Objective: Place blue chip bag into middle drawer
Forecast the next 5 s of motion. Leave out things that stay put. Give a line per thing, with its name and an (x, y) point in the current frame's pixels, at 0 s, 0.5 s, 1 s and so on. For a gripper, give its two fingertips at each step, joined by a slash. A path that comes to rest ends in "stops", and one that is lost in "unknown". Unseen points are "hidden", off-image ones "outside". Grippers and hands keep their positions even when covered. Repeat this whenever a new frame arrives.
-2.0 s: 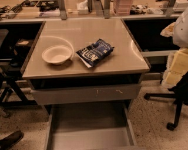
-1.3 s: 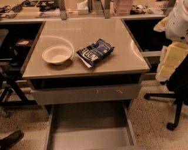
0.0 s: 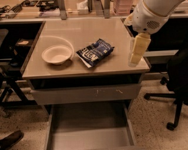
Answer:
yellow-fingered robot gripper: (132, 65)/(124, 24) (118, 60)/(110, 22) (109, 57)/(101, 22) (103, 55)/(95, 23) (101, 56)/(93, 26) (101, 58)/(93, 29) (100, 60)/(92, 33) (99, 62)/(91, 36) (99, 64)/(91, 38) (97, 63)/(91, 43) (95, 60)/(92, 50)

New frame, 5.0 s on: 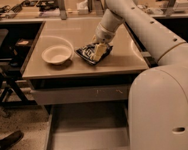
blue chip bag: (94, 53) (94, 53) (95, 52) (101, 54) (107, 58) (112, 66) (114, 77) (113, 85) (111, 103) (108, 114) (109, 115)
yellow-fingered robot gripper: (95, 60)/(92, 50) (95, 58)/(93, 52) (95, 58)/(94, 52) (101, 59)/(100, 53) (107, 65)/(105, 58) (111, 73)/(109, 66) (112, 86)/(111, 78) (111, 93)/(110, 86) (108, 112)/(107, 105) (106, 122)/(105, 115) (106, 122)/(105, 116)

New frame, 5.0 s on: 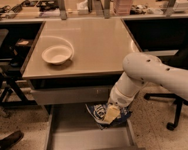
blue chip bag: (109, 115) (107, 117) (104, 117) (101, 120) (96, 125) (92, 128) (90, 128) (88, 128) stops
yellow-fingered robot gripper: (106, 122)/(105, 116) (103, 124)/(102, 118) (100, 124)/(99, 118) (97, 127)/(96, 121) (91, 132)/(90, 126) (87, 135)/(86, 129) (85, 135)/(85, 129) (83, 135)/(83, 130) (82, 135)/(82, 130) (82, 134)/(82, 128) (81, 137)/(80, 125)

